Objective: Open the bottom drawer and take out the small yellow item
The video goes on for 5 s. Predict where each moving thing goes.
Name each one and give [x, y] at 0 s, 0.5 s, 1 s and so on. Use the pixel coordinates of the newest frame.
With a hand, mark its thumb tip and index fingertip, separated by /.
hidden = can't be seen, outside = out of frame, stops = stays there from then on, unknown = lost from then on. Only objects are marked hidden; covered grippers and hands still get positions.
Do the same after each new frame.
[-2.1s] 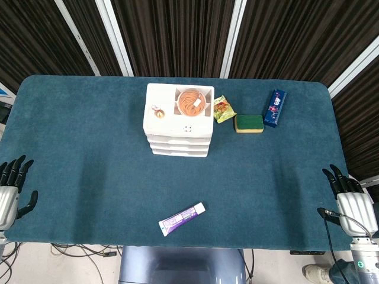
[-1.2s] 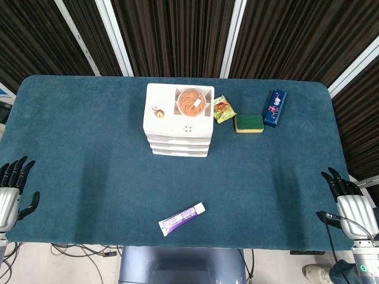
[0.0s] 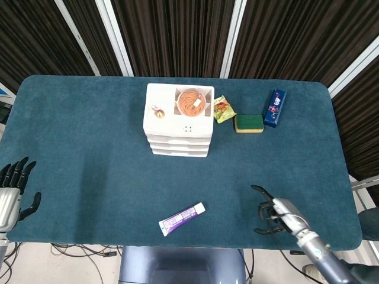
left robot hand: [39, 193]/[36, 162] [35, 192]/[31, 161] [35, 193]/[31, 161] [34, 193]/[30, 162] [33, 193]/[29, 162] [32, 193]/[28, 161] [32, 192]/[27, 161] stops
right robot hand: [255, 230]/[251, 186] [214, 209]/[211, 178] [193, 196]/[194, 165] [182, 188]/[185, 158] [176, 182]/[179, 153] [171, 177]/[176, 149] [167, 176]/[172, 148] [168, 172]/[172, 147] [167, 172]/[171, 147] [165, 172]/[168, 147] [163, 174]/[166, 149]

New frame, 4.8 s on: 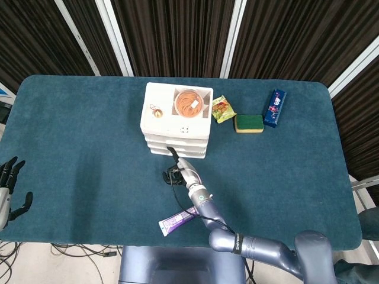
clear plastic bottom drawer: [178, 143] [176, 145] [175, 147] [173, 153] [172, 156] stops
small yellow packet: hidden hidden [176, 145] [174, 151] [173, 154] [173, 156] stops
right robot hand: [163, 172]/[167, 147] [162, 176]/[165, 151] [162, 180]/[164, 154] [160, 188]/[162, 162] [160, 191]/[160, 165] [161, 195]/[159, 168] [161, 198]/[158, 170] [162, 195]/[159, 165] [166, 189]/[163, 160] [168, 189]/[165, 161] [169, 190]/[164, 165]

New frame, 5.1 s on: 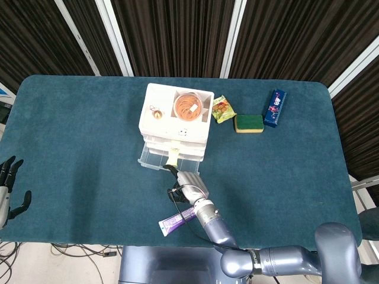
small yellow packet: [173, 158] [172, 161] [173, 162] [173, 164] [172, 165] [172, 167] [172, 167] [172, 167] [172, 167] [172, 167] hidden
right robot hand: [169, 190]/[163, 166] [169, 193]/[163, 170] [170, 195]/[164, 172] [171, 197]/[164, 174] [170, 198]/[163, 176] [169, 195]/[162, 173] [172, 185]/[164, 159] [174, 178]/[163, 151] [169, 176]/[154, 158] [169, 174]/[153, 159] [168, 173]/[152, 160]

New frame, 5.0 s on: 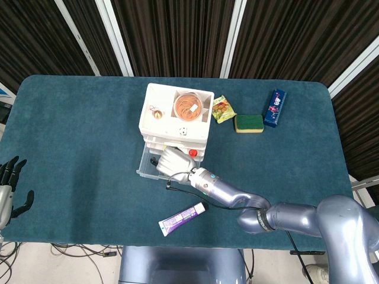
right robot hand: [168, 173]/[152, 160] [166, 175]/[150, 166] [167, 174]/[152, 166] [167, 173]/[154, 166] [168, 173]/[155, 167] [167, 174]/[155, 168] [167, 172]/[155, 165] [168, 172]/[156, 165] [167, 172]/[157, 166] [166, 171]/[155, 165] [172, 167]/[160, 158]

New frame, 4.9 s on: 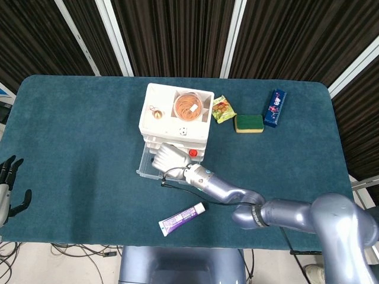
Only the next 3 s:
right robot hand: [165, 168]/[154, 160] [198, 161]/[187, 151] [219, 171]/[211, 160] [230, 180]/[222, 166] [233, 182]/[221, 161] [256, 177]/[248, 145] [292, 180]/[290, 142]

